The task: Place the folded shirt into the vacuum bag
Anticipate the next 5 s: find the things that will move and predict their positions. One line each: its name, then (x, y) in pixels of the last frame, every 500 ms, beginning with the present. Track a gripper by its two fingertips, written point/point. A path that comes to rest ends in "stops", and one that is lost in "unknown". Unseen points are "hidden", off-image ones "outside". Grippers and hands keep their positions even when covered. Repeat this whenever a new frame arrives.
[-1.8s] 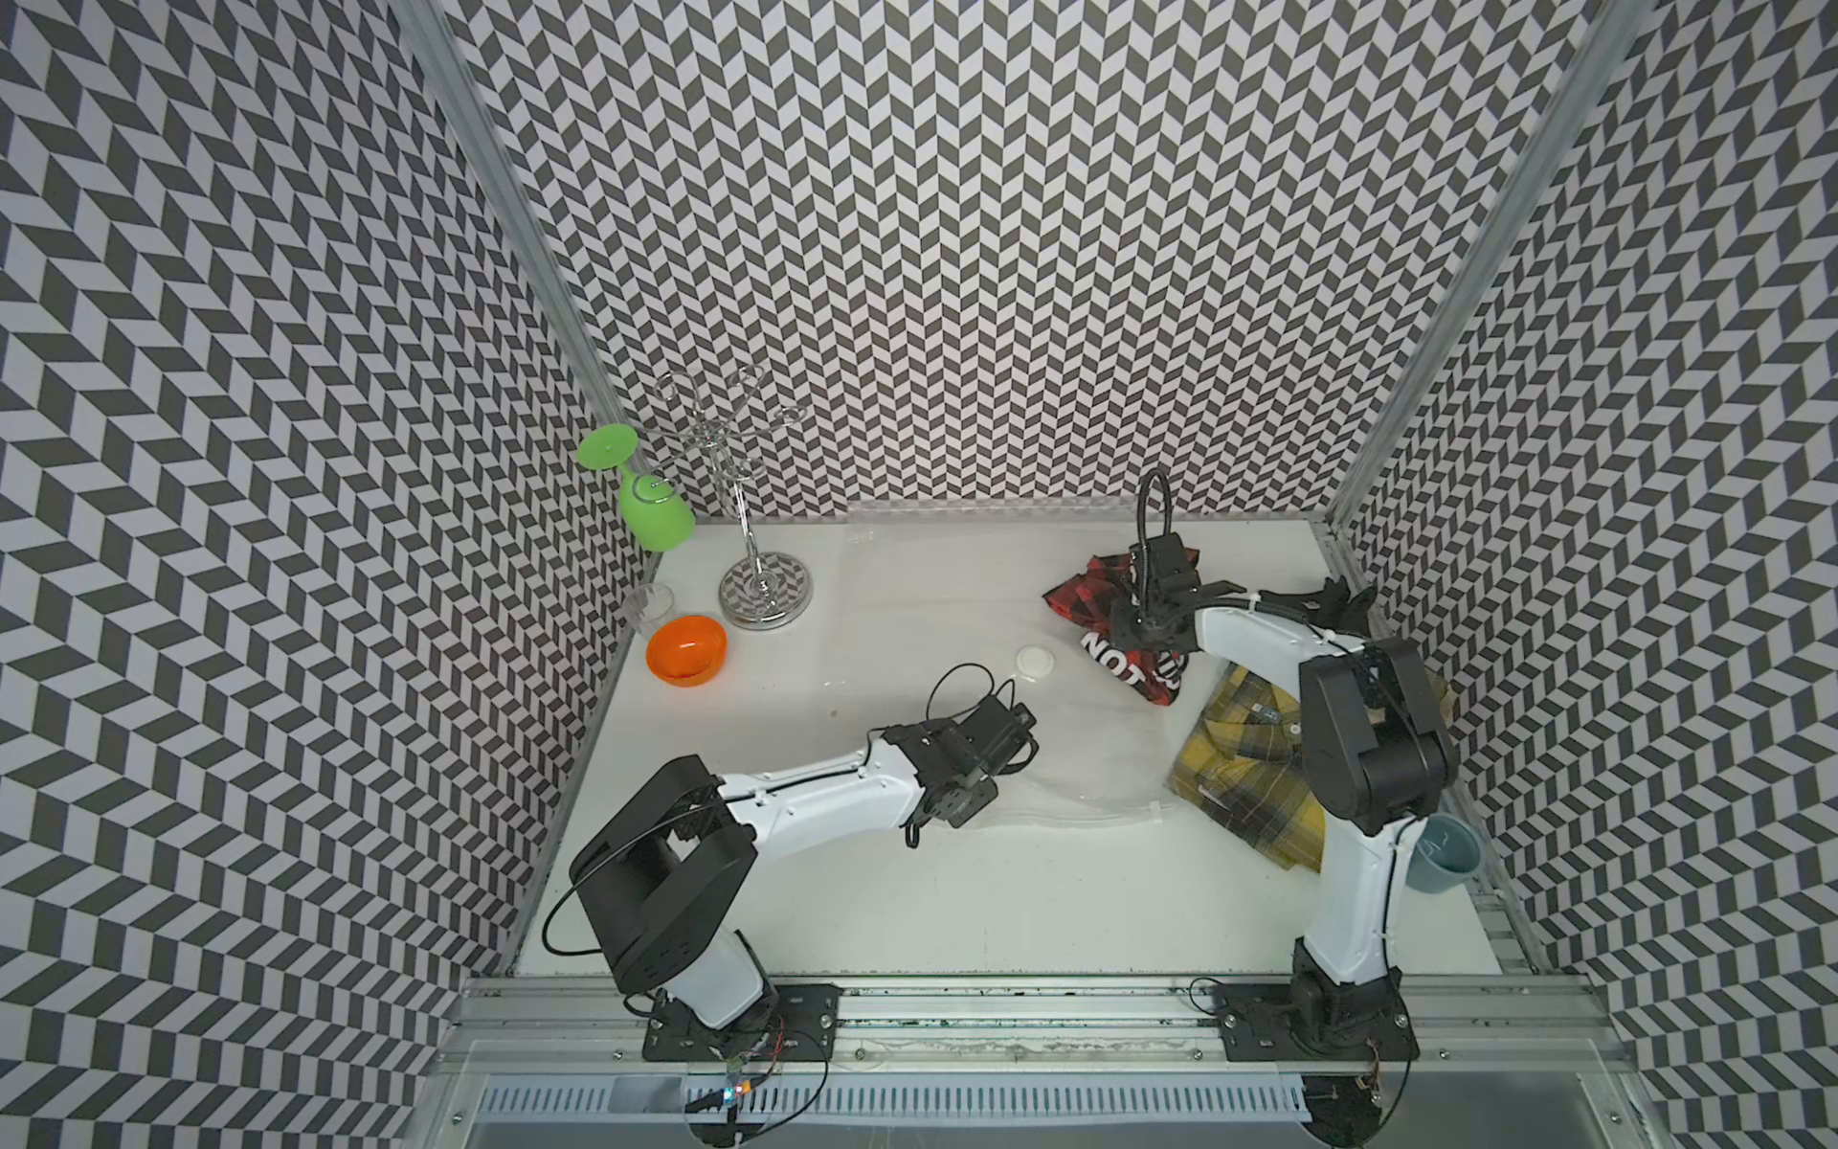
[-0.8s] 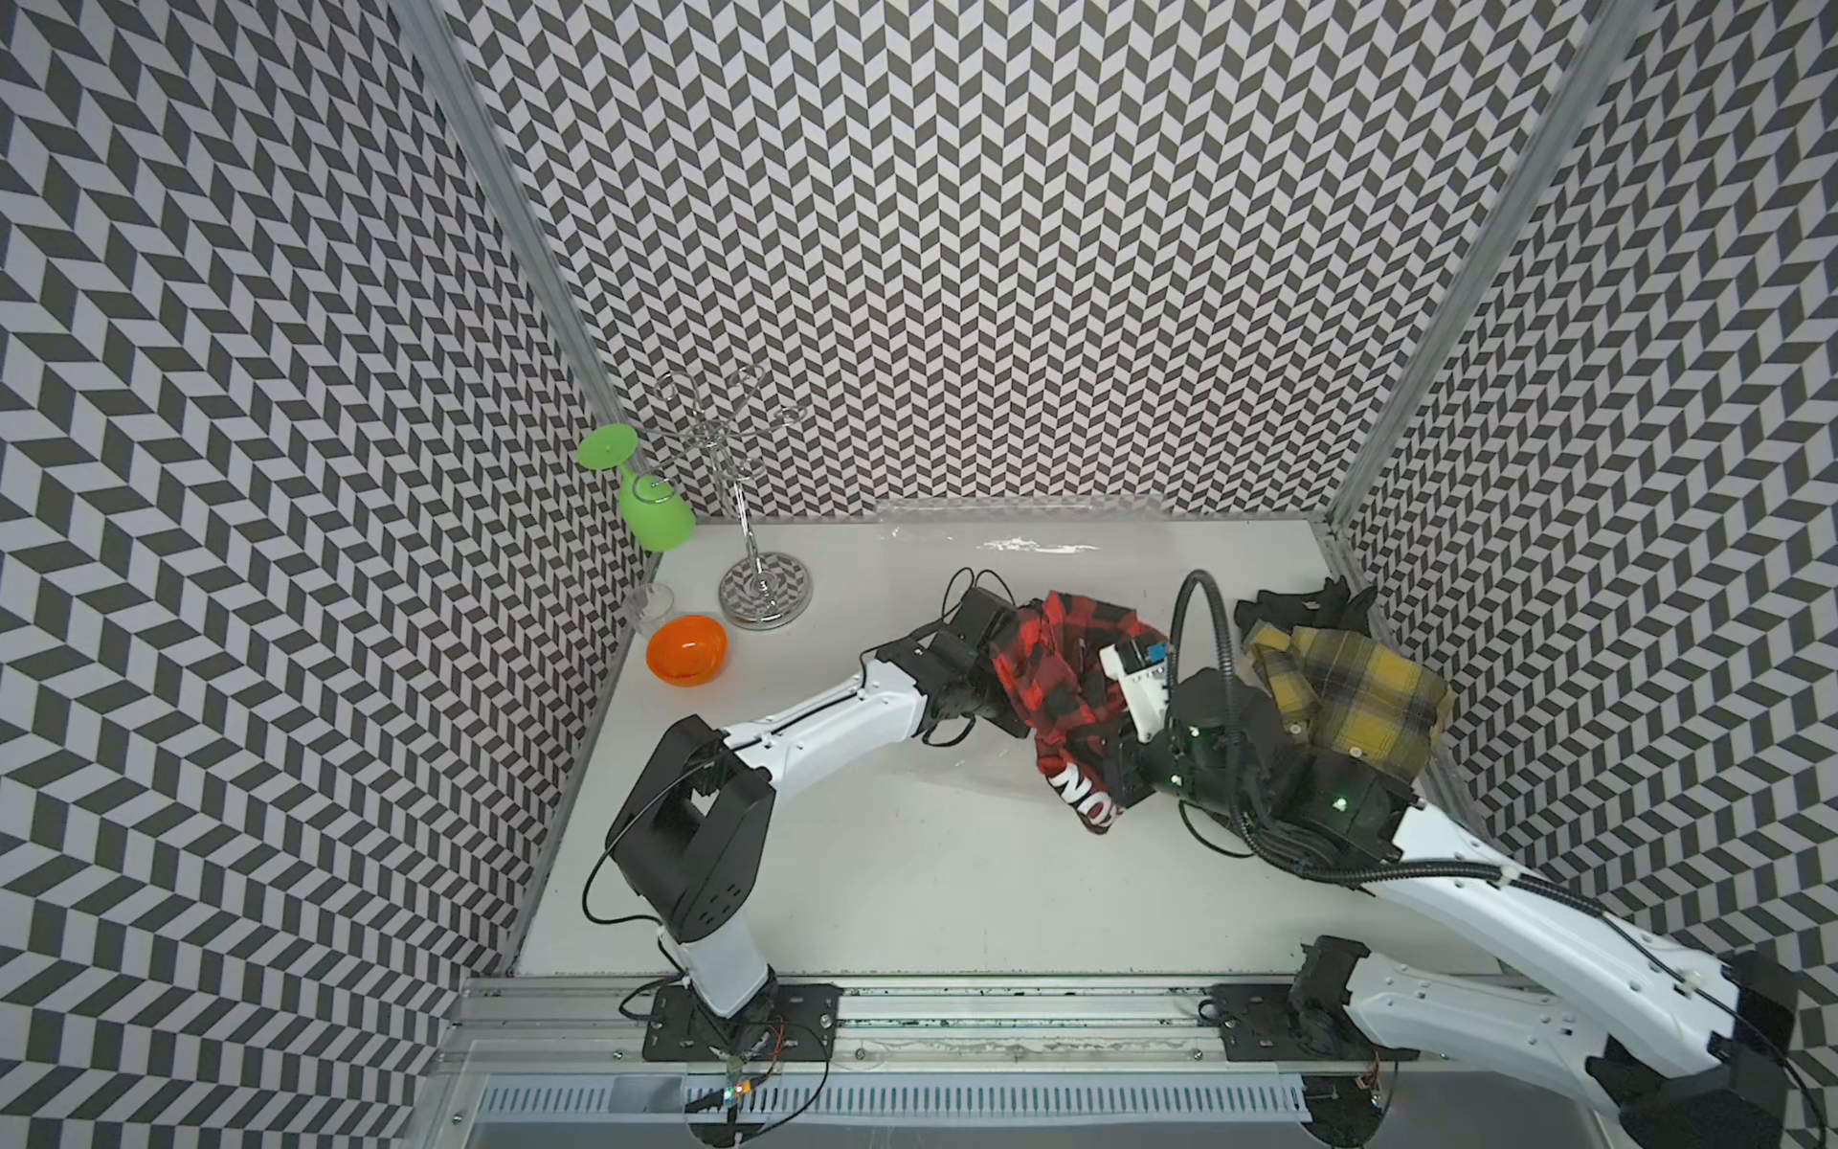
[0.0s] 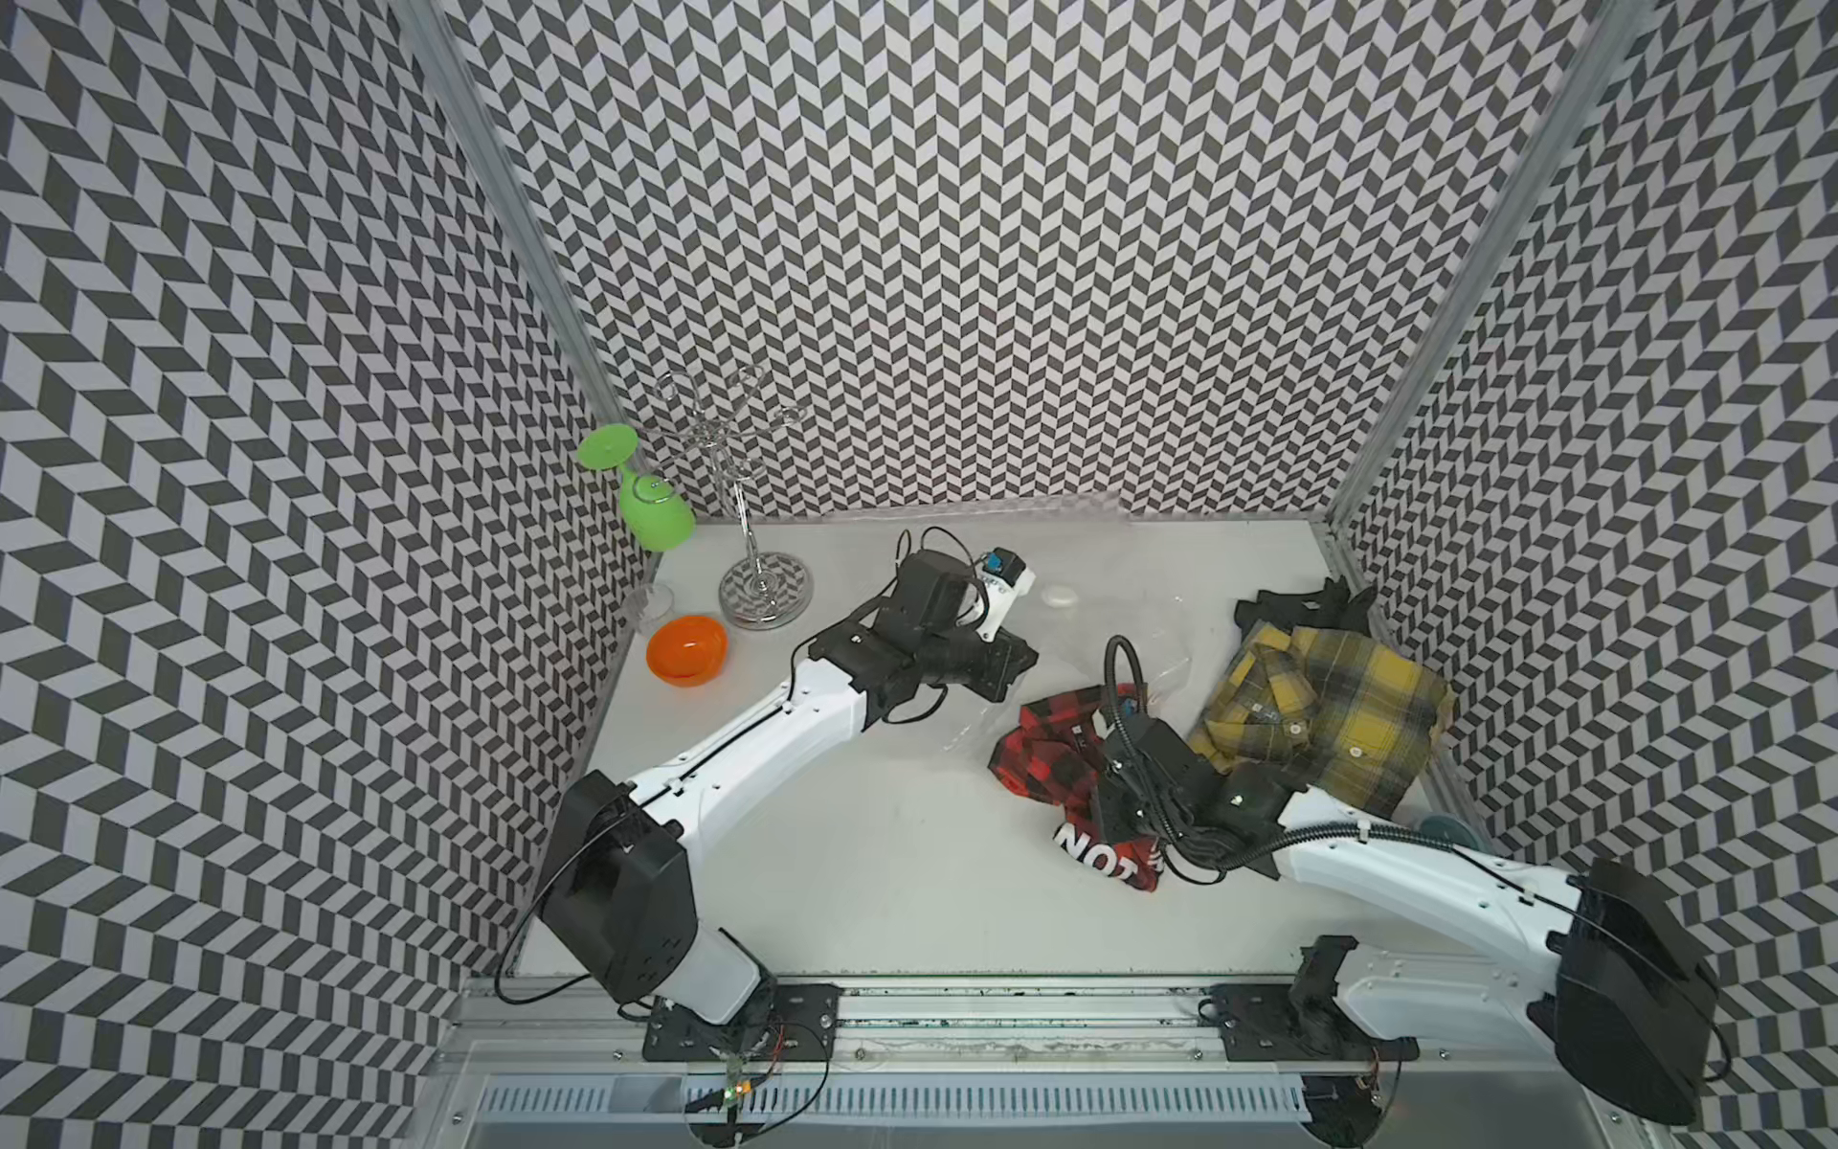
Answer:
red plaid shirt: (1080, 781) (1052, 753) (1053, 761) (1040, 738) (1042, 753) stops
left gripper: (1034, 664)/(1025, 678) (1041, 669)/(1030, 687) (1037, 658)/(1025, 676) (1036, 664)/(1025, 681) (1032, 683)/(1023, 698) (1040, 698)/(1029, 712) (1049, 707)/(1038, 721) (1058, 714)/(1046, 728) (1062, 713)/(1051, 727) (1069, 710)/(1058, 727) (1079, 702)/(1068, 719)
right gripper: (1086, 781)/(1094, 801) (1065, 753)/(1074, 773) (1063, 769)/(1072, 789) (1062, 736)/(1070, 759) (1101, 709)/(1107, 746) (1108, 800)/(1117, 827) (1106, 805)/(1114, 829) (1103, 780)/(1109, 806) (1091, 785)/(1097, 811) (1077, 780)/(1085, 808) (1078, 763)/(1085, 791)

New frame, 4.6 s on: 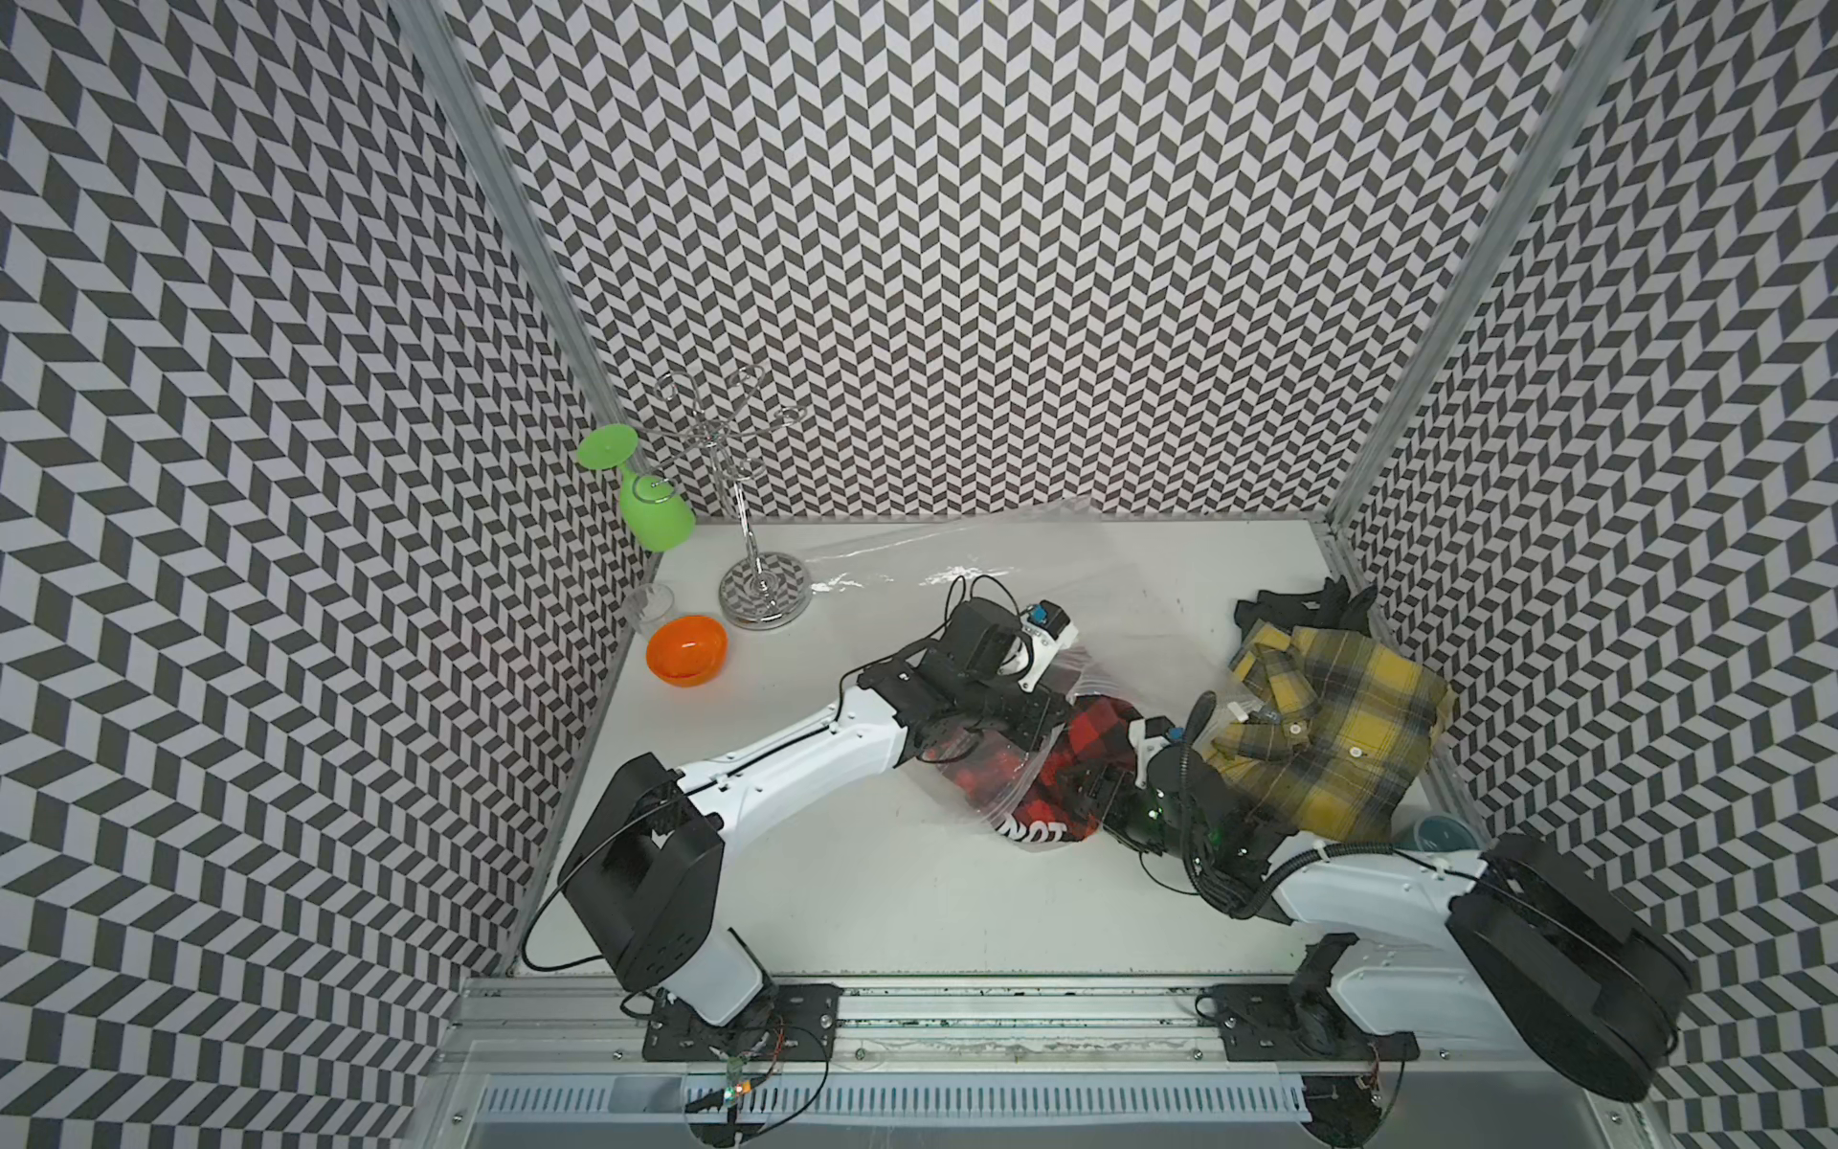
red plaid shirt: (1043, 764) (1044, 754) (1045, 744) (1038, 729) (1021, 706) (1004, 683) (989, 657) (985, 637) (984, 638) (978, 647) (970, 654)
left gripper: (1071, 710)/(1060, 727) (1081, 700)/(1070, 717) (1091, 690)/(1080, 707) (1097, 690)/(1085, 707) (1096, 705)/(1083, 722) (1095, 720)/(1081, 738) (1078, 727)/(1065, 745) (1034, 714)/(1024, 731) (998, 713)/(986, 731) (989, 745)/(974, 765) (982, 716)/(974, 737)
right gripper: (1074, 778)/(1083, 807) (1079, 760)/(1086, 787) (1083, 741)/(1089, 767) (1079, 728)/(1083, 753) (1061, 724)/(1062, 746) (1044, 720)/(1041, 739) (1034, 715)/(1029, 735) (1035, 714)/(1036, 737) (1051, 672)/(1060, 697) (1047, 606)/(1060, 637) (991, 636)/(1002, 659)

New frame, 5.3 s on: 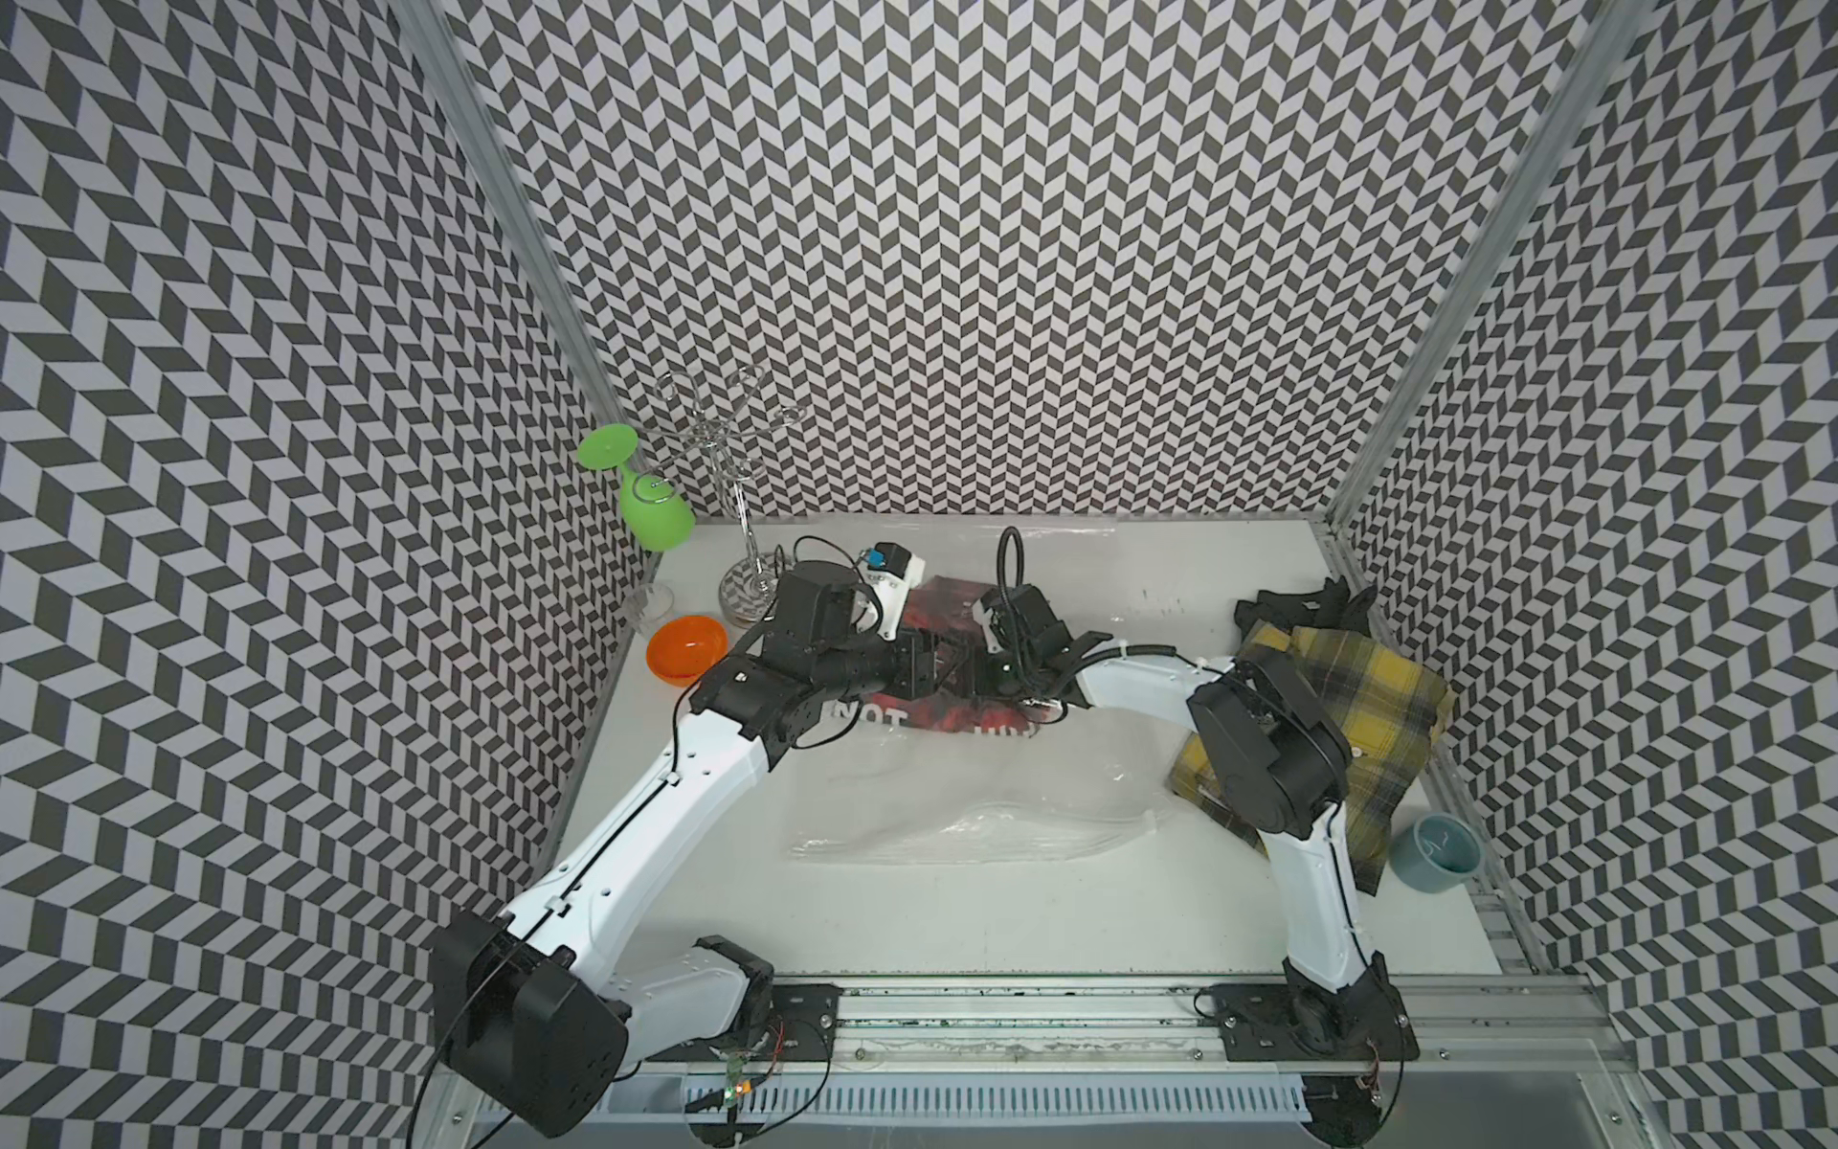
yellow plaid shirt: (1310, 750) (1310, 750) (1310, 750) (1310, 750) (1305, 742) (1294, 724) (1271, 681) (1224, 605) (1204, 615) (1202, 663) (1203, 692)
left gripper: (968, 652)/(965, 675) (982, 638)/(971, 661) (1036, 658)/(1026, 679) (1062, 678)/(1053, 694) (1061, 683)/(1053, 698) (1059, 686)/(1051, 700) (1055, 682)/(1049, 696) (1050, 676)/(1042, 691) (1024, 671)/(1016, 687) (993, 670)/(984, 687) (972, 682)/(963, 699)
right gripper: (962, 664)/(971, 687) (1071, 618)/(1083, 638) (1270, 671)/(1284, 699) (1343, 723)/(1357, 750) (1340, 723)/(1352, 743) (1331, 698)/(1339, 715) (1293, 638)/(1300, 655) (1248, 556)/(1251, 573) (1207, 578)/(1211, 596) (1165, 648)/(1170, 667) (1125, 698)/(1134, 717)

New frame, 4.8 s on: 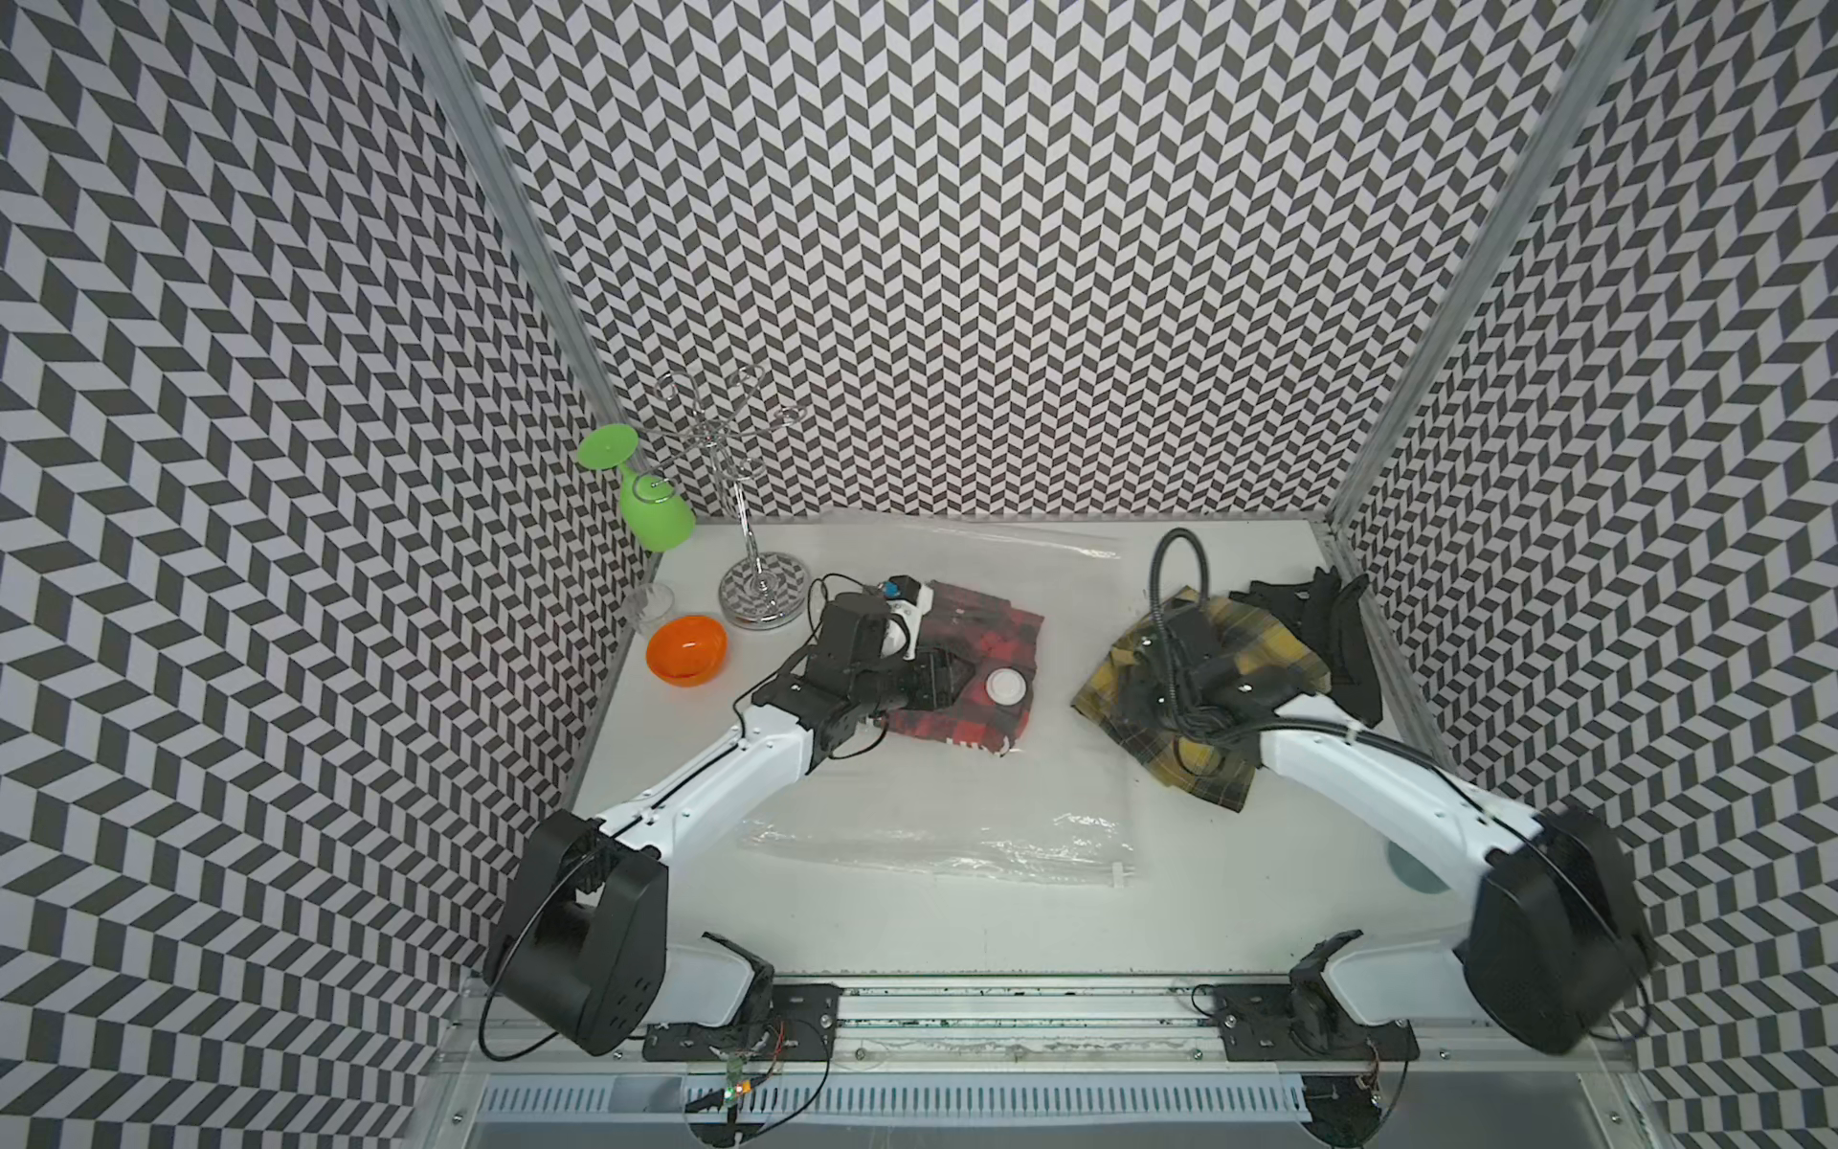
yellow plaid shirt: (1200, 692) (1207, 692) (1216, 691) (1157, 695) (1111, 696) (1108, 692) (1108, 689) (1099, 689) (1079, 698) (1052, 717) (1051, 720)
left gripper: (974, 669)/(965, 687) (970, 700)/(961, 717) (971, 731)/(963, 747) (980, 732)/(972, 748) (978, 689)/(970, 707) (1022, 704)/(1013, 722) (1054, 758)/(1045, 776) (1041, 738)/(1034, 753) (1008, 730)/(1001, 744) (966, 697)/(959, 715) (1030, 701)/(1022, 720)
right gripper: (1140, 689)/(1146, 710) (1103, 712)/(1115, 728) (1126, 668)/(1136, 685) (1102, 635)/(1109, 656) (1055, 612)/(1068, 639) (1135, 626)/(1145, 650) (1186, 675)/(1198, 695) (1185, 702)/(1194, 722) (1171, 723)/(1181, 743) (1148, 711)/(1160, 731) (1137, 707)/(1146, 726)

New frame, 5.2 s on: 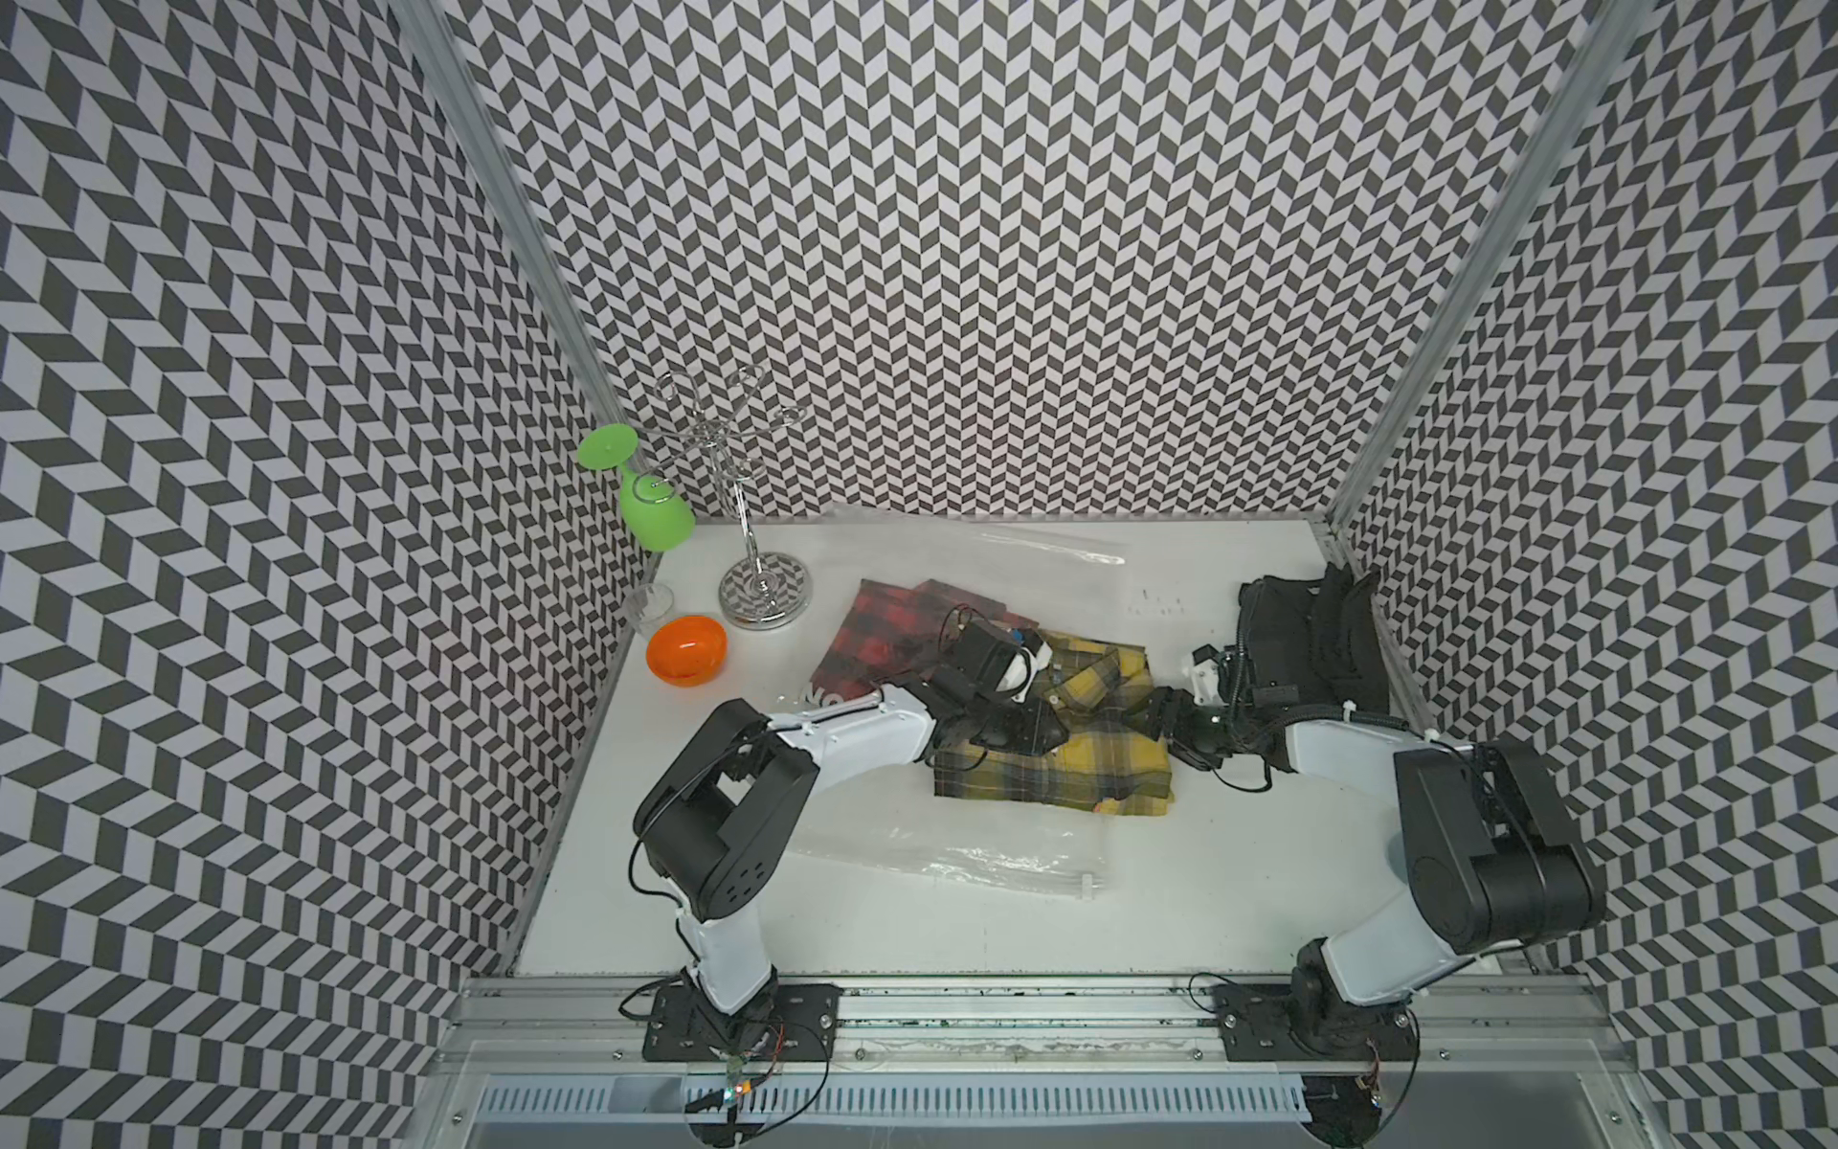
yellow plaid shirt: (1051, 721) (1051, 721) (1054, 724) (1080, 715) (1057, 721) (1049, 720) (1044, 716) (1049, 703) (1110, 664) (1129, 664) (1099, 699)
left gripper: (1071, 727)/(1063, 744) (1079, 747)/(1069, 762) (1080, 753)/(1068, 767) (1014, 724)/(1005, 744) (1040, 761)/(1031, 778) (1001, 736)/(991, 755) (961, 752)/(950, 768) (972, 761)/(961, 776) (1030, 761)/(1018, 775) (1019, 721)/(1008, 738) (940, 683)/(932, 701)
right gripper: (1129, 710)/(1137, 727) (1112, 693)/(1119, 710) (1100, 701)/(1108, 718) (1117, 672)/(1126, 692) (1045, 701)/(1054, 721) (1020, 710)/(1028, 730) (986, 707)/(995, 727) (991, 682)/(1002, 702) (1063, 658)/(1072, 680) (1096, 666)/(1105, 688) (1076, 693)/(1084, 713)

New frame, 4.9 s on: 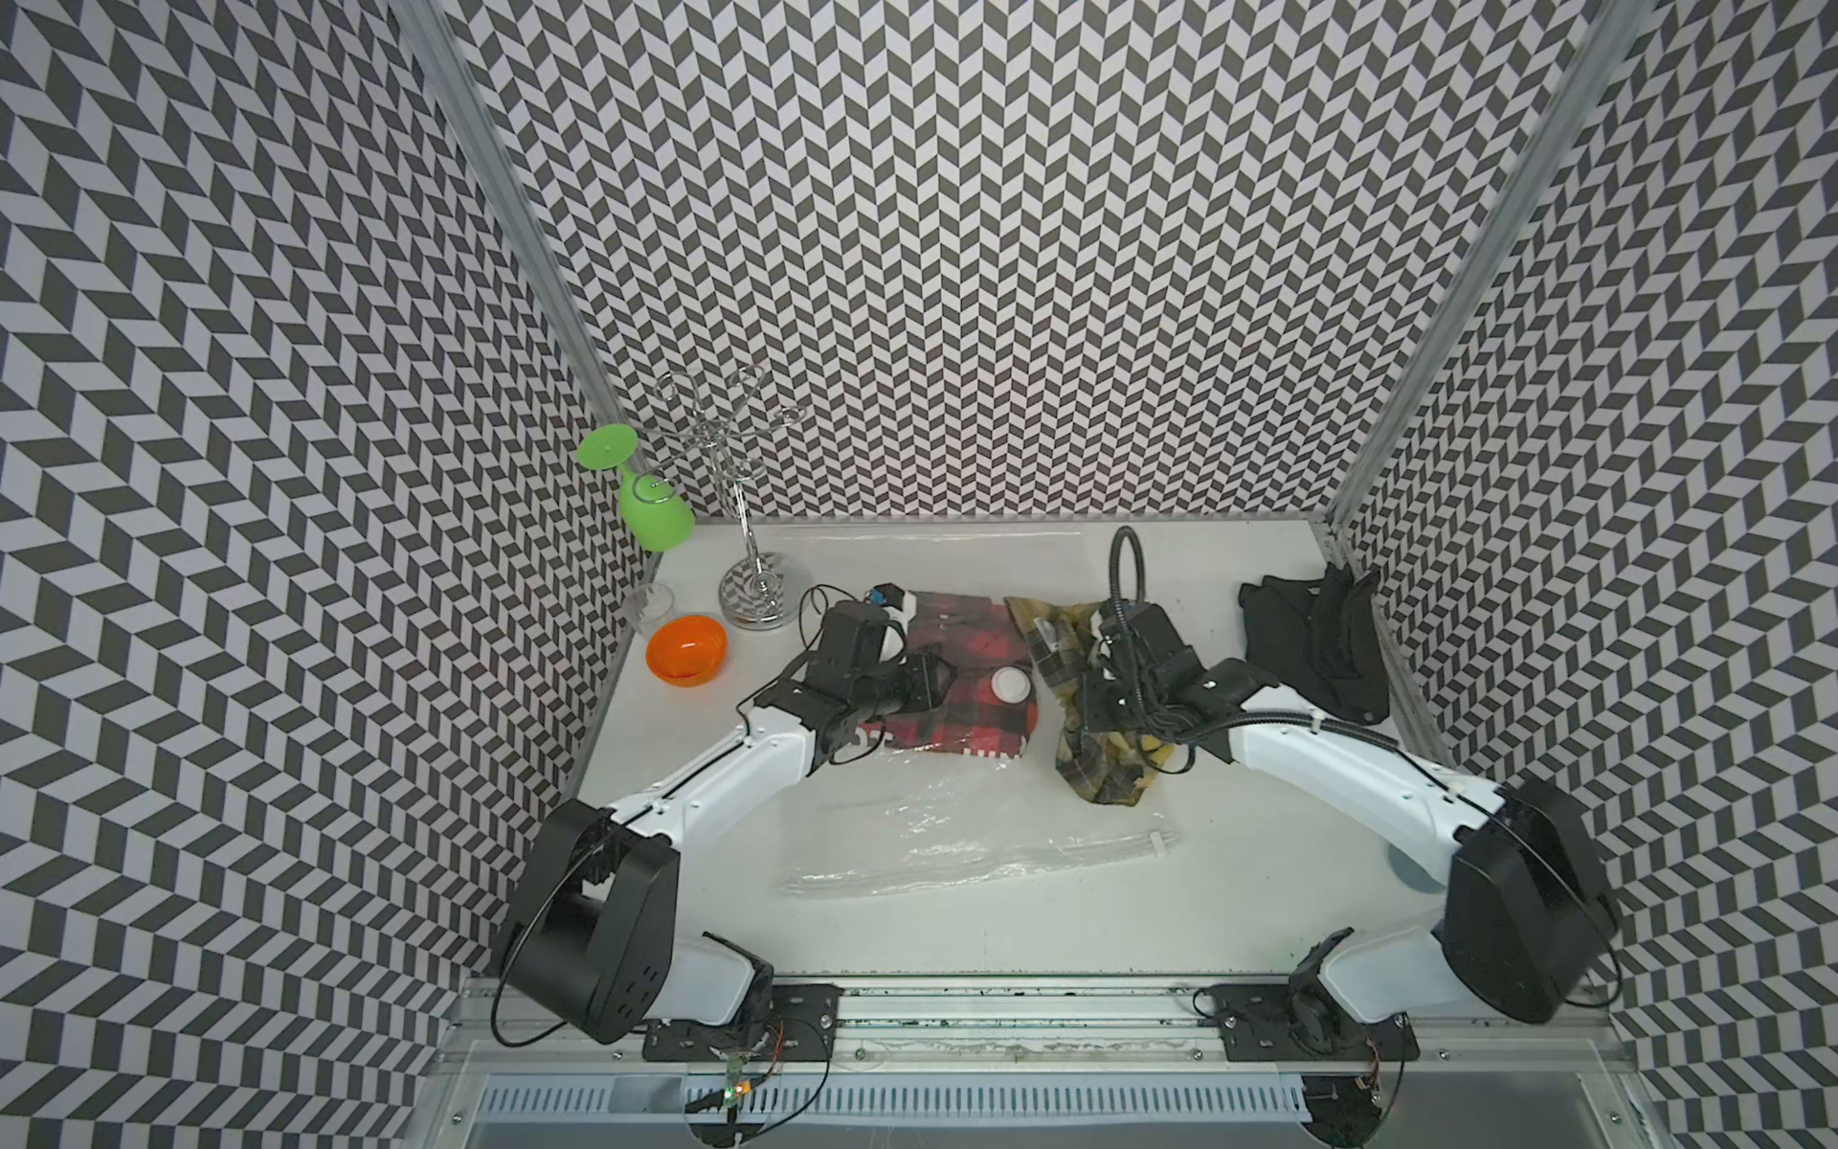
red plaid shirt: (936, 675) (930, 675) (976, 658) (998, 656) stops
yellow plaid shirt: (1103, 695) (1083, 715) (1137, 692) (1161, 687) (1175, 684) (1175, 684) (1177, 684) (1187, 661) (1100, 747) (1094, 796) (1078, 800)
clear plastic vacuum bag: (962, 704) (959, 704) (999, 689) (1023, 686) (1037, 684) (1037, 684) (1037, 684) (1032, 679) stops
left gripper: (956, 672)/(948, 692) (876, 724)/(867, 738) (936, 689)/(928, 707) (1033, 776)/(1016, 796) (1084, 848)/(1060, 867) (1070, 866)/(1044, 880) (1055, 854)/(1033, 866) (1042, 775)/(1024, 786) (1045, 735)/(1031, 747) (1060, 675)/(1043, 698) (1060, 675)/(1043, 698)
right gripper: (1080, 689)/(1088, 710) (1060, 710)/(1068, 727) (1123, 692)/(1131, 710) (1153, 689)/(1162, 706) (1172, 687)/(1180, 704) (1172, 687)/(1180, 704) (1169, 682)/(1178, 699) (1178, 662)/(1184, 682) (1074, 744)/(1083, 764) (1077, 787)/(1086, 807) (1054, 775)/(1063, 795)

